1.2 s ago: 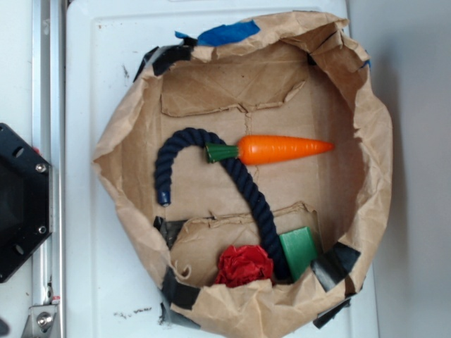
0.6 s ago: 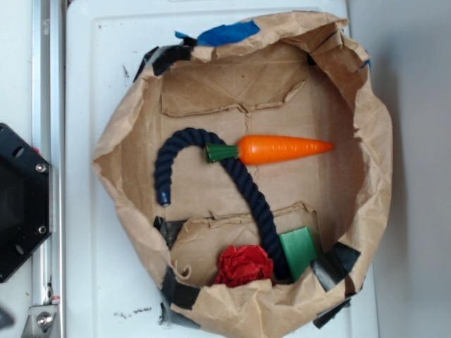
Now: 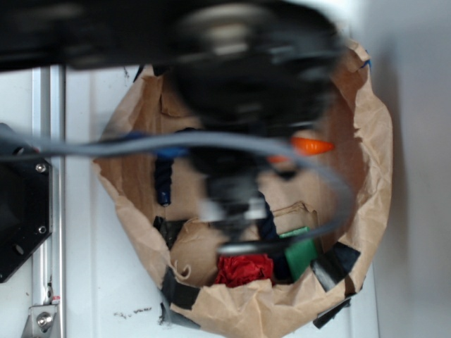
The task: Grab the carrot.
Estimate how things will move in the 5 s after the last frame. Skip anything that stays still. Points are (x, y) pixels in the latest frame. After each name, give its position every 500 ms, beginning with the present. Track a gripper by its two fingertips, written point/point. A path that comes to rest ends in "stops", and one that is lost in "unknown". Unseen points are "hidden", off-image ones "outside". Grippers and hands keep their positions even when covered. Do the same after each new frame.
black robot gripper: (229, 88)/(229, 176) (277, 92)/(277, 176) (279, 93)/(279, 177) (285, 99)/(285, 177) (266, 120)/(262, 195) (233, 143)/(225, 220) (215, 151)/(208, 229) (211, 151)/(205, 228) (262, 113)/(259, 190) (311, 107)/(307, 181) (296, 110)/(293, 183)

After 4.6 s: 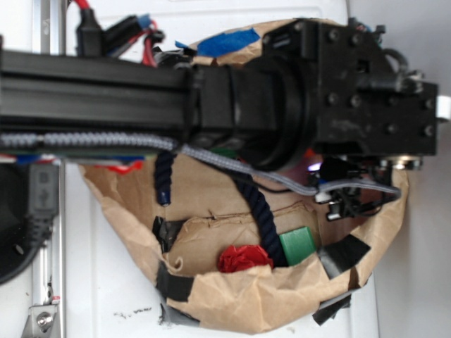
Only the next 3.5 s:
orange toy carrot: (269, 149) hidden hidden hidden hidden hidden hidden (244, 132)
black robot gripper: (321, 106)/(317, 180) (289, 111)/(287, 184) (292, 115)/(288, 184) (297, 119)/(290, 183) (294, 131)/(288, 175) (291, 142)/(288, 166) (288, 133)/(285, 161) (278, 120)/(275, 152)

